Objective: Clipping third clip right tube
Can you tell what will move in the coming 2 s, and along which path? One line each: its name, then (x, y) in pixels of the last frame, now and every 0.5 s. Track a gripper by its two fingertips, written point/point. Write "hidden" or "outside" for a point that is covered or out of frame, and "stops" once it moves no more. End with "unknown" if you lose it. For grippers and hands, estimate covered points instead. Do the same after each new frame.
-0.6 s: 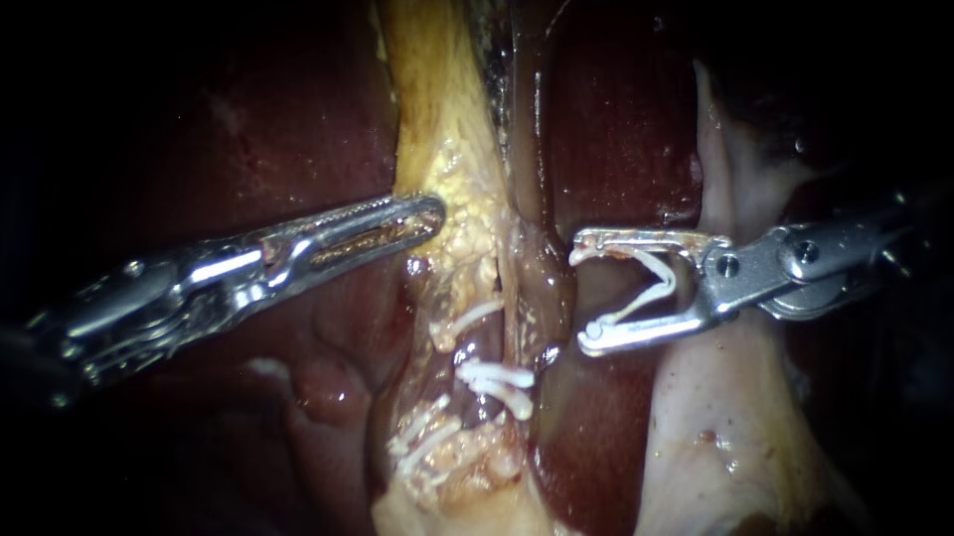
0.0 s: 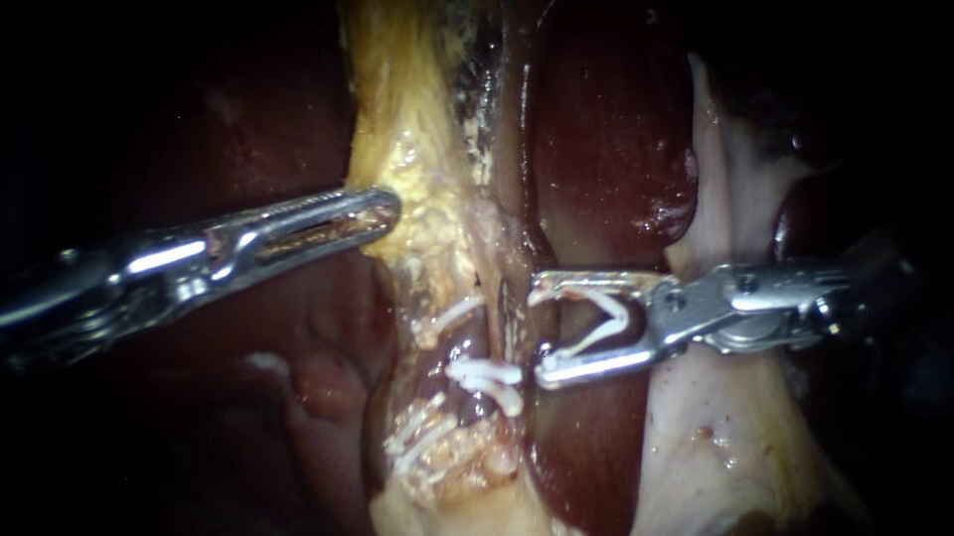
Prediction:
white surgical clip: (587, 320) (509, 339) (480, 348) (475, 338) (474, 313)
yellow gallbladder: (417, 131) (390, 133) (383, 134) stops
left gripper: (398, 198)/(395, 214) (344, 201)/(341, 220) (333, 200)/(330, 218) stops
right gripper: (534, 283)/(540, 378) (469, 302)/(466, 377) (441, 320)/(436, 381) (432, 319)/(429, 368) (428, 299)/(425, 338)

